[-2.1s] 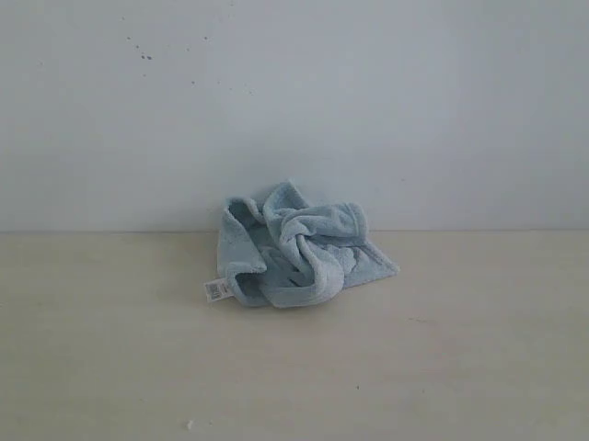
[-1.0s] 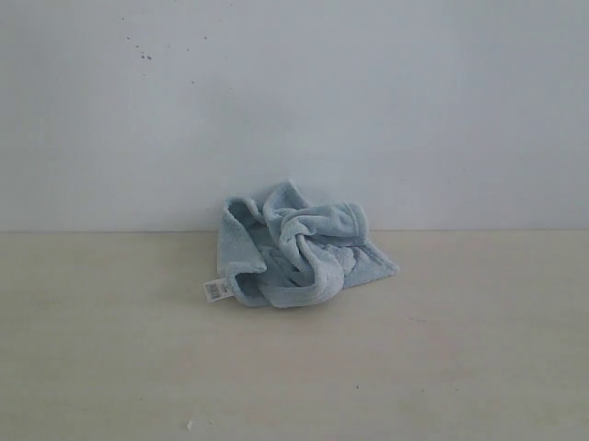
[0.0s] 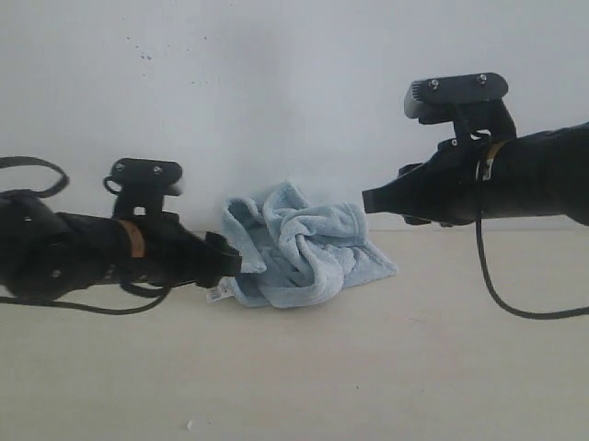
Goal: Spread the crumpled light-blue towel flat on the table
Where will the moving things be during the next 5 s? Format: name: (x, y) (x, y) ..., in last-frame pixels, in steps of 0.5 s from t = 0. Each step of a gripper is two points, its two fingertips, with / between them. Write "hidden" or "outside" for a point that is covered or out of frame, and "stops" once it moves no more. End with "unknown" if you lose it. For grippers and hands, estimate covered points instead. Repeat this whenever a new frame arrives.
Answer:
light-blue towel: (296, 252) (296, 252) (296, 252) (296, 247) (244, 262) (178, 279) (129, 288) (103, 308) (123, 363) (152, 366) (161, 366)
robot's left gripper: (191, 254)/(237, 262) (229, 253)/(268, 266) (241, 261)/(271, 274) (242, 258)/(244, 260) (188, 193)/(191, 194) (101, 78)/(105, 79) (76, 63)/(80, 64) outside outside outside outside
robot's right gripper: (388, 199)/(420, 193) (382, 153)/(414, 147) (382, 152)/(413, 146) (382, 155)/(414, 149) (401, 169)/(432, 163) (431, 237)/(438, 235) (325, 259)/(359, 237) (279, 252)/(310, 233) (238, 292)/(265, 269) (288, 289)/(312, 275) (286, 212)/(307, 209)

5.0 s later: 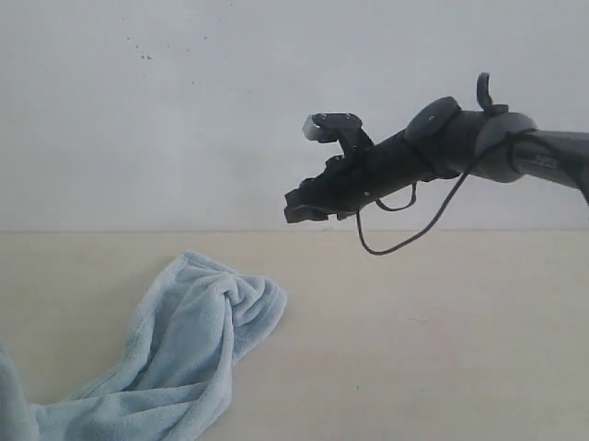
light-blue towel: (161, 366) (158, 364) (155, 362) (155, 362) (155, 362) (155, 362) (153, 362) (170, 357) (183, 356) (190, 358) (197, 358)
robot's right gripper: (286, 212)/(307, 209) (289, 218)/(308, 218) (273, 276)/(292, 276) (250, 300)/(269, 301) (278, 257)/(295, 261) (245, 286)/(280, 297) (256, 331)/(261, 332) (374, 305)/(377, 306) (477, 328)/(480, 329) (541, 376)/(549, 377) (522, 314)/(570, 322)

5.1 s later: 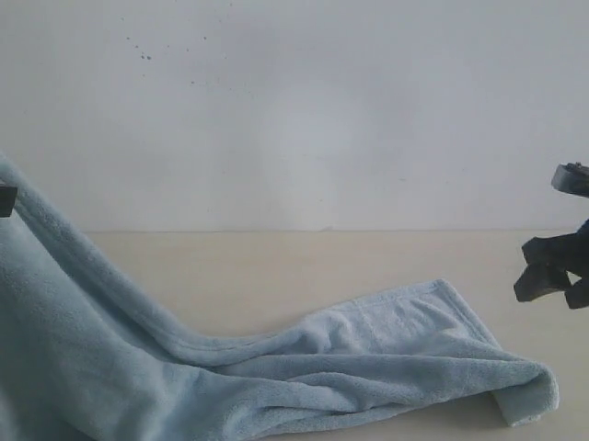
light-blue towel: (198, 358) (198, 358) (198, 358) (198, 358) (207, 353) (252, 333) (291, 346) (331, 360) (347, 368) (331, 373) (316, 378)
robot's right gripper: (516, 295)/(566, 303) (437, 260)/(477, 264) (431, 286)/(468, 288) (416, 301)/(453, 301) (434, 297)/(436, 297) (479, 217)/(481, 217) (581, 152)/(582, 152) outside outside outside outside

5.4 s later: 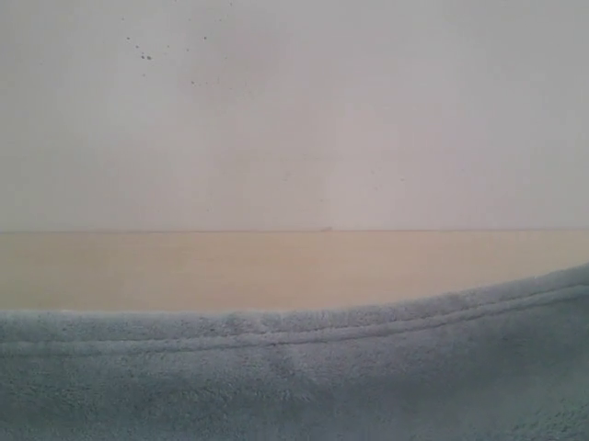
light-blue towel: (304, 381) (304, 385) (299, 379) (296, 371) (297, 368) (301, 369) stops
robot's left gripper: outside outside outside outside (2, 279)/(11, 280) outside/(10, 245) (14, 266)/(53, 268) (41, 290)/(78, 291) (35, 300)/(39, 300) (47, 300)/(51, 301) (63, 199)/(67, 199)
robot's right gripper: outside outside (580, 290)/(581, 289) (517, 263)/(518, 263) (465, 246)/(504, 239) (496, 220)/(519, 216) (510, 265)/(510, 265) (511, 238)/(511, 238) (511, 238)/(511, 238) (512, 240)/(512, 240) (513, 246)/(513, 246)

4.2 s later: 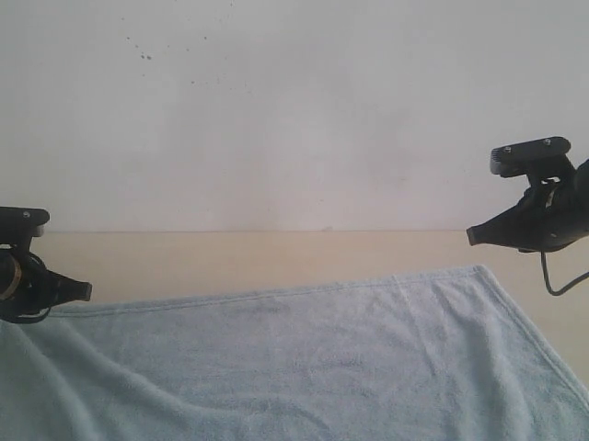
robot's left gripper: (40, 300)/(43, 300) (49, 300)/(53, 301) (34, 113)/(38, 113) outside (83, 261)/(85, 264) (102, 266)/(102, 265) outside outside (57, 232)/(61, 233) (109, 268)/(112, 268) (79, 310)/(83, 310)
robot's right gripper: (511, 239)/(511, 239) (512, 241)/(512, 241) (513, 255)/(513, 255) (473, 199)/(474, 199) (489, 148)/(490, 148) (474, 147)/(474, 147) (489, 110)/(490, 110) (496, 96)/(496, 96) (493, 111)/(494, 111) (456, 215)/(456, 215) (454, 213)/(454, 213)

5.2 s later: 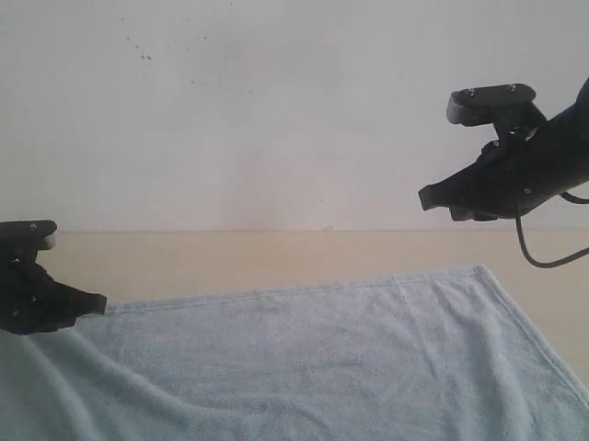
robot's left gripper: (71, 319)/(74, 319) (73, 321)/(76, 321) (89, 296)/(92, 296) (68, 265)/(71, 265) (7, 321)/(10, 321) (7, 356)/(10, 356) (7, 355)/(11, 354) (7, 355)/(11, 354) (9, 356)/(12, 355) (8, 355)/(11, 354) (2, 349)/(5, 348)
robot's right gripper: (454, 211)/(454, 211) (454, 207)/(454, 207) (454, 203)/(454, 203) (501, 239)/(501, 239) (567, 359)/(567, 359) (581, 428)/(581, 428) outside outside outside (572, 290)/(572, 290) (494, 267)/(494, 267)

